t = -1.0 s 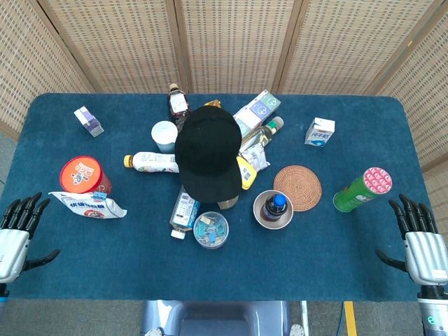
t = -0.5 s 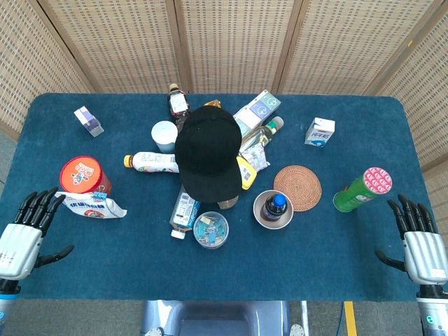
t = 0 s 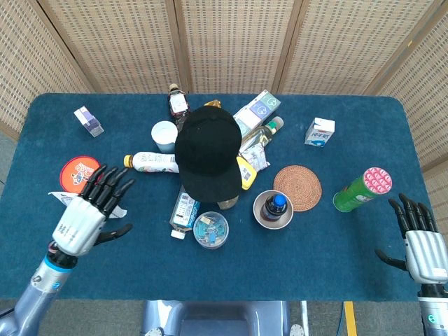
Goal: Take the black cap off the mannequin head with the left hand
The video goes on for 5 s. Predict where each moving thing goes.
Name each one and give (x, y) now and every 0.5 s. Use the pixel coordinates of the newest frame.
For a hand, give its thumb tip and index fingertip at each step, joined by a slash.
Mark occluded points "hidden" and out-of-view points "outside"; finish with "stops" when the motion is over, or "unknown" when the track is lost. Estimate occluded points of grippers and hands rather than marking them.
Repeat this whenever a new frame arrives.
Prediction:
black baseball cap: (209, 154) (209, 154) (209, 154) (209, 154) (208, 153) (208, 153) (207, 147) (207, 132) (175, 100) (95, 87) (87, 116)
left robot hand: (132, 225)/(134, 180) (171, 218)/(185, 179) (203, 210)/(221, 177) (223, 201)/(242, 173) (220, 195)/(236, 176) (218, 193)/(227, 186) (214, 185)/(223, 179) (206, 166)/(215, 161) (171, 136)/(180, 131) (92, 117)/(99, 112) (81, 134)/(83, 123)
right robot hand: (375, 250)/(389, 200) (378, 249)/(393, 198) (380, 248)/(396, 196) (381, 246)/(397, 195) (380, 246)/(396, 195) (378, 247)/(394, 196) (376, 247)/(391, 196) (375, 248)/(390, 197) (373, 250)/(387, 198) (369, 252)/(381, 200) (363, 253)/(373, 202)

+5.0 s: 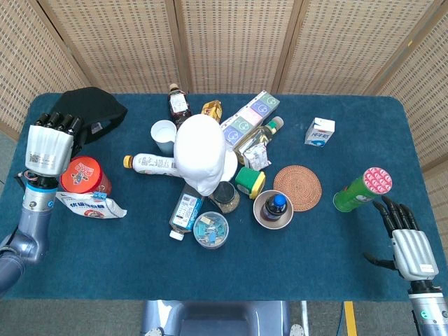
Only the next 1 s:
black baseball cap: (87, 116) (134, 136) (116, 139)
left robot hand: (81, 134)/(83, 123) (112, 149)/(111, 110) (88, 155)/(50, 102)

